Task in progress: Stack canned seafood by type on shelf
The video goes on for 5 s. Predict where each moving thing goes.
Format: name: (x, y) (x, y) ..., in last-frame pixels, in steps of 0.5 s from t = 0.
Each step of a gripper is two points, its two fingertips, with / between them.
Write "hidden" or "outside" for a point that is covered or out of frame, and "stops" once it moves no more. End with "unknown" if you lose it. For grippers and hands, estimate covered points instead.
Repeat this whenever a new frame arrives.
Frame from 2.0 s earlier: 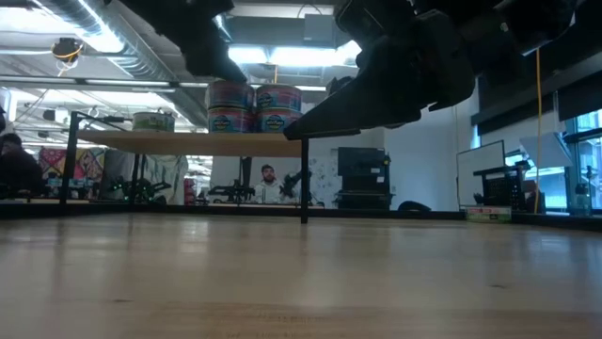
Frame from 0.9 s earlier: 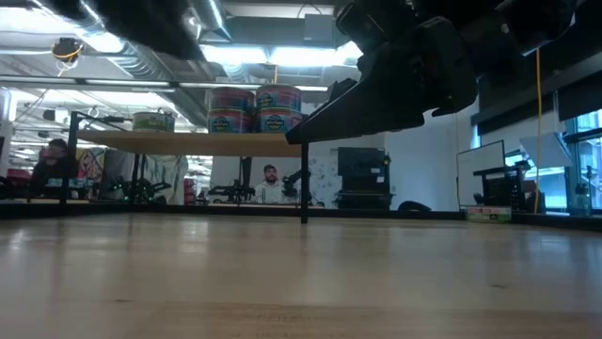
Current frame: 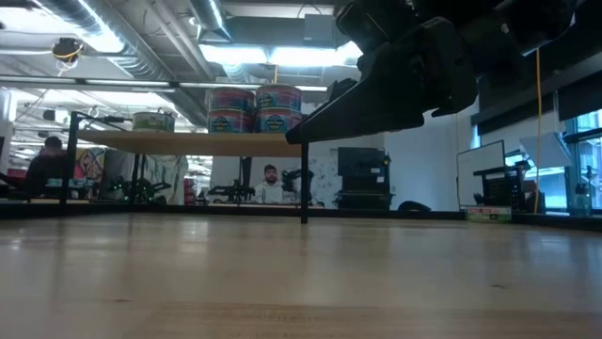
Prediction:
pink and blue can: hidden hidden hidden (28, 215) (76, 216) (124, 218) (153, 218) (154, 217) (157, 213) (162, 212) (165, 210)
robot's left gripper: outside outside outside (97, 193)/(47, 203) (248, 156)/(237, 157) (179, 128)/(148, 110) (149, 165)/(131, 159) (148, 189)/(142, 189) (144, 195)/(144, 195) (150, 194)/(150, 194) (153, 193)/(153, 193)
robot's right gripper: (301, 133)/(288, 137) (300, 131)/(287, 135) (300, 131)/(287, 135) (300, 131)/(287, 135) (295, 120)/(283, 127) (292, 93)/(279, 115) (282, 60)/(270, 92) (290, 56)/(272, 80) (252, 126)/(240, 110) (219, 208)/(204, 158) (223, 237)/(198, 177)

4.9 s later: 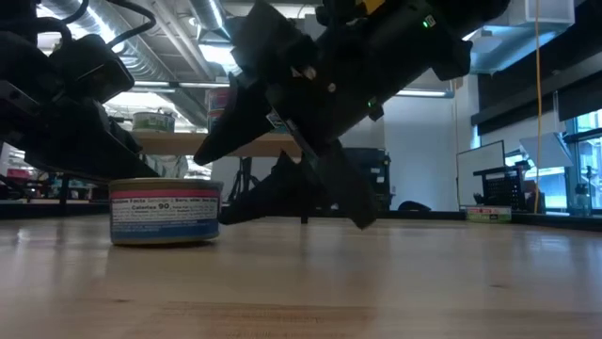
pink and blue can: (166, 211) (162, 208) (163, 207) (160, 204) (153, 200) (150, 198) (149, 198) (149, 198) (152, 196) (159, 196) (163, 213)
robot's left gripper: (153, 193)/(153, 193) (149, 192)/(148, 192) (150, 191)/(150, 191) (153, 190)/(153, 190) (155, 189)/(155, 189) (155, 189)/(155, 189) (155, 189)/(155, 189) (155, 189)/(155, 189) (163, 181)/(163, 181) (168, 163)/(168, 163) (150, 176)/(150, 176)
robot's right gripper: (225, 216)/(203, 161) (214, 236)/(191, 175) (218, 246)/(192, 190) (206, 232)/(186, 177) (184, 226)/(171, 171) (180, 219)/(174, 167) (179, 220)/(172, 168) (179, 220)/(172, 168) (182, 220)/(174, 167) (179, 218)/(171, 162) (199, 223)/(191, 170)

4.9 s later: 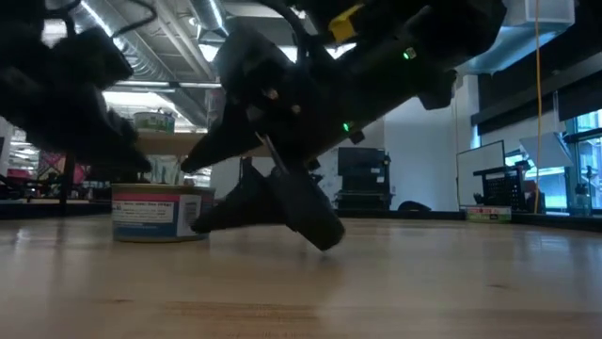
pink and blue can: (163, 213) (162, 211) (159, 194) (161, 190) (164, 186) (231, 156) (242, 129) (237, 105) (226, 94) (215, 80) (205, 52)
robot's left gripper: (151, 165)/(151, 165) (167, 189)/(167, 189) (170, 191)/(170, 191) (170, 191)/(170, 191) (169, 193)/(169, 193) (183, 136)/(161, 116) (214, 99)/(197, 91) (217, 92)/(201, 81) (219, 89)/(204, 77) (221, 95)/(210, 88) (213, 68)/(205, 64)
robot's right gripper: (199, 219)/(191, 166) (201, 223)/(192, 172) (187, 195)/(188, 149) (181, 210)/(186, 164) (181, 210)/(185, 184) (241, 180)/(241, 161) (258, 136)/(261, 132) (246, 118)/(253, 116) (239, 110)/(248, 110) (220, 94)/(231, 99) (282, 88)/(281, 96)

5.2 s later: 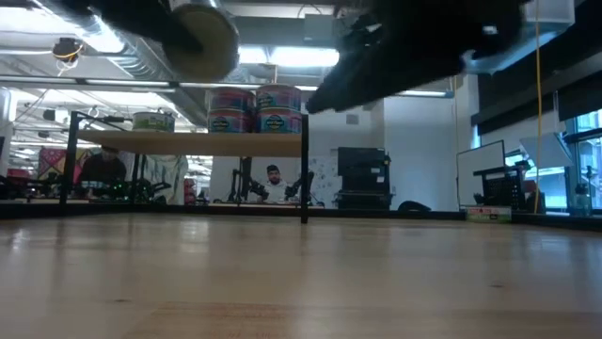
pink and blue can: (200, 40) (197, 30) (183, 75) (174, 107) (174, 114) (177, 114) (180, 114) (178, 113) (178, 116) (179, 122) (181, 127)
robot's left gripper: (205, 51)/(201, 50) (194, 31)/(197, 37) (159, 70)/(163, 80) (171, 107)/(172, 118) (166, 113)/(166, 125) (171, 119)/(171, 133) (176, 114)/(176, 125) (176, 114)/(175, 124) (174, 114)/(170, 124) (166, 106)/(162, 119) (184, 108)/(177, 124)
robot's right gripper: (329, 108)/(308, 110) (361, 166)/(341, 160) (358, 161)/(339, 155) (355, 158)/(337, 151) stops

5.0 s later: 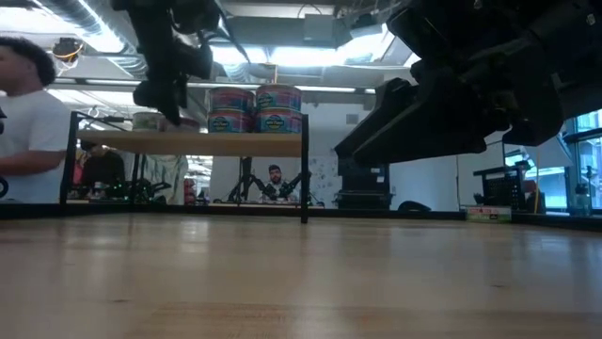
robot's left gripper: (184, 108)/(177, 124) (186, 110)/(184, 125) (190, 100)/(193, 112) (156, 74)/(155, 73) (111, 45)/(102, 22) outside outside outside outside outside outside

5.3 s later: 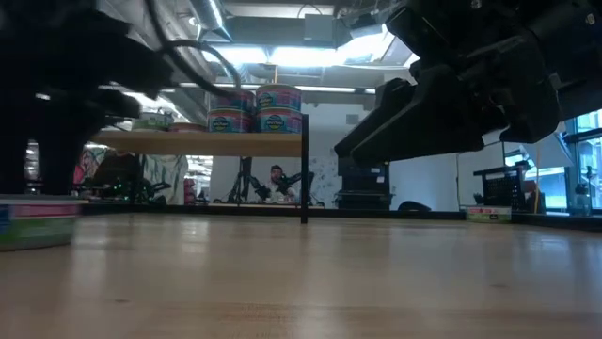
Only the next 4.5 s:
green tuna can: (21, 222) (144, 221) (183, 221) (183, 221) (183, 221) (183, 221) (182, 220) (180, 215) (177, 211) (177, 209)
robot's left gripper: (54, 210)/(14, 219) (177, 211)/(161, 217) (193, 150)/(179, 148) (181, 152)/(172, 143) (211, 147)/(203, 134) (211, 152)/(199, 134) (202, 172)/(188, 162) (178, 198)/(165, 194) (171, 201)/(160, 196) (171, 201)/(160, 195)
robot's right gripper: (351, 157)/(336, 151) (351, 158)/(336, 151) (358, 170)/(342, 161) (346, 151)/(333, 146) (346, 150)/(333, 145) (343, 144)/(331, 141) (342, 141)/(330, 138) (325, 134)/(312, 124) (227, 207)/(222, 175) (223, 224)/(214, 185)

